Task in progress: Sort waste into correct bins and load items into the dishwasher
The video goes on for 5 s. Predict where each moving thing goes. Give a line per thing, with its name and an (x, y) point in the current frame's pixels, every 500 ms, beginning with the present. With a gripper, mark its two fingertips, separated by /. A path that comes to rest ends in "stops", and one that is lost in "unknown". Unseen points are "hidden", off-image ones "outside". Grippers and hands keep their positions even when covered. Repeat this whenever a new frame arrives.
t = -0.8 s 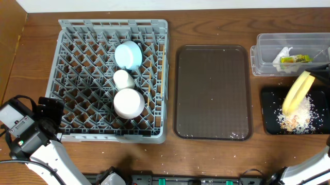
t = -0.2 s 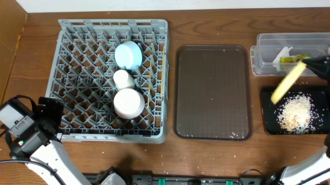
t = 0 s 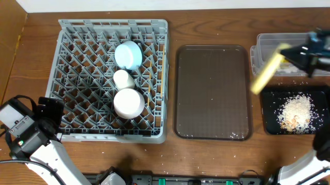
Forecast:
yellow plate: (270, 69) (195, 28) (151, 38) (153, 53) stops
right gripper: (280, 51)/(283, 54) (195, 25)/(198, 27) (147, 38)/(151, 39) (149, 45)/(153, 45) (218, 50)/(219, 41) (238, 88)/(238, 75) (239, 112)/(240, 97) (239, 121)/(239, 105) (242, 113)/(262, 109) (251, 107)/(281, 106) (258, 105)/(290, 104)

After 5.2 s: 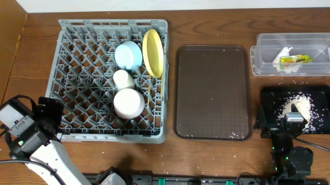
left gripper: (47, 101)/(61, 104) (47, 101)/(61, 104) (49, 103)/(63, 106) (59, 106)/(77, 108) (78, 109)/(102, 106) (95, 111)/(124, 104) (103, 106)/(132, 104) (107, 104)/(135, 103) stops

